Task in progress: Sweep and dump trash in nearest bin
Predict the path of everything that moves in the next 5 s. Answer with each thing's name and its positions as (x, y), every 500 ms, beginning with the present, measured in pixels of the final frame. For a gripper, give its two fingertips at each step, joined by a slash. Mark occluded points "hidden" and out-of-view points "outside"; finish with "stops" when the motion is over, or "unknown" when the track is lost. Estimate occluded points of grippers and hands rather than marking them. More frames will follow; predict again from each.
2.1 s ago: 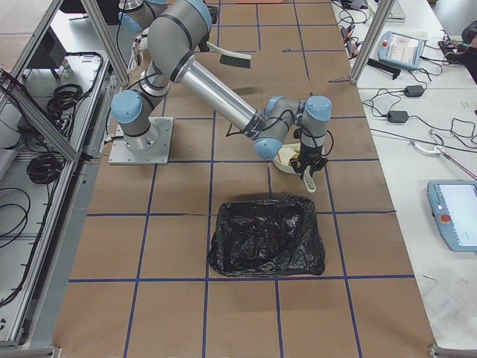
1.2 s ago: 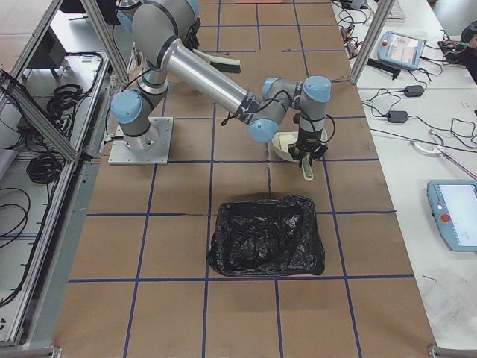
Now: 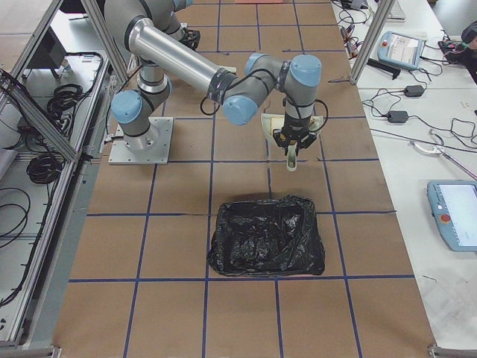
cream dustpan: (292, 131) (287, 148) (279, 166) (268, 186) (261, 213) (265, 241) (265, 248) (264, 252) (262, 252) (259, 253) (258, 255)
white bread slice: (279, 125) (274, 142) (266, 159) (255, 179) (248, 208) (250, 236) (250, 241) (250, 242) (248, 242) (246, 242) (245, 243)
round yellow food item: (287, 133) (282, 151) (275, 169) (264, 191) (257, 220) (261, 249) stops
robot's left gripper: (197, 66)/(196, 68) (195, 70)/(195, 71) (196, 70)/(196, 71) (194, 72)/(194, 74) (194, 73)/(194, 74) (194, 72)/(193, 76) (194, 70)/(193, 77) (195, 69)/(192, 77) (194, 66)/(191, 78) (194, 65)/(190, 76) (205, 57)/(199, 68)
robot's right gripper: (287, 154)/(295, 154) (283, 174)/(292, 174) (279, 192)/(288, 192) (266, 215)/(276, 215) (260, 251)/(271, 251) (264, 281)/(275, 280) (261, 290)/(273, 290) (263, 280)/(275, 281) (261, 282)/(273, 283) (258, 281)/(271, 282) (254, 278)/(267, 279)

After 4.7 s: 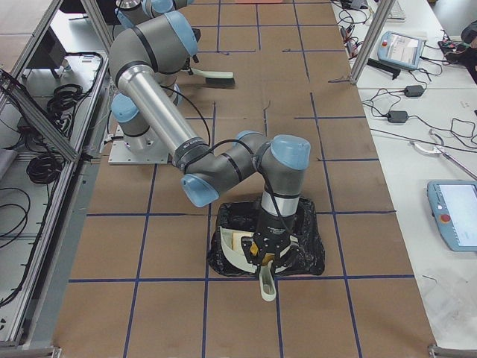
cream dustpan: (259, 253) (258, 256) (258, 258) (259, 255) (262, 252) (268, 240) (275, 227) (283, 212) (301, 178) (311, 147) (320, 115)
white bread slice: (245, 242) (244, 244) (243, 247) hidden hidden hidden hidden (253, 233) stops
round yellow food item: (262, 251) (262, 253) (261, 255) hidden hidden hidden hidden (268, 241) stops
small pale yellow food chunk: hidden hidden (276, 247) hidden hidden hidden hidden hidden (268, 220) stops
robot's left gripper: (197, 63)/(192, 74) (209, 53)/(203, 64) (215, 32)/(211, 44) (220, 6)/(218, 17) outside outside outside outside stops
robot's right gripper: (257, 279)/(269, 280) (254, 278)/(266, 279) (251, 279)/(264, 280) (252, 272)/(265, 274) (257, 268)/(269, 269) (257, 263)/(270, 264) (265, 245)/(279, 245) (284, 221)/(298, 220) (301, 188)/(314, 186) (307, 153)/(318, 151) (306, 124)/(316, 124)

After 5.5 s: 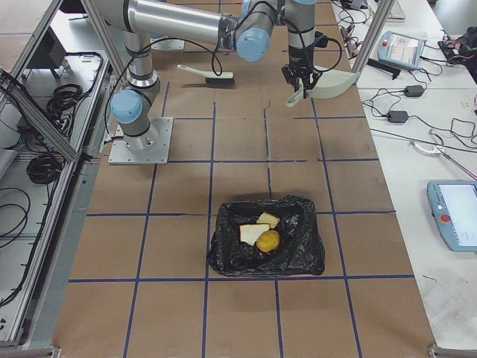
cream dustpan: (329, 84) (318, 78) (307, 71) (297, 67) (291, 69) (291, 71) (291, 73) stops
robot's right gripper: (298, 96)/(306, 98) (289, 77)/(294, 81) (279, 68)/(282, 72) (271, 64)/(272, 68) (266, 65)/(267, 69) (267, 67)/(267, 71) (267, 68)/(267, 72) (267, 69)/(267, 73) (268, 68)/(269, 72) (270, 66)/(271, 74) (272, 62)/(273, 73)

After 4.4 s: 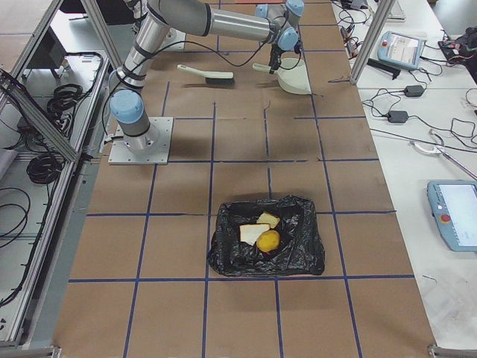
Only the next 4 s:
robot's right gripper: (270, 68)/(270, 73) (272, 62)/(273, 74) (273, 57)/(274, 69) (273, 58)/(276, 71) (266, 65)/(269, 79) (252, 63)/(254, 78) (244, 60)/(246, 75) stops

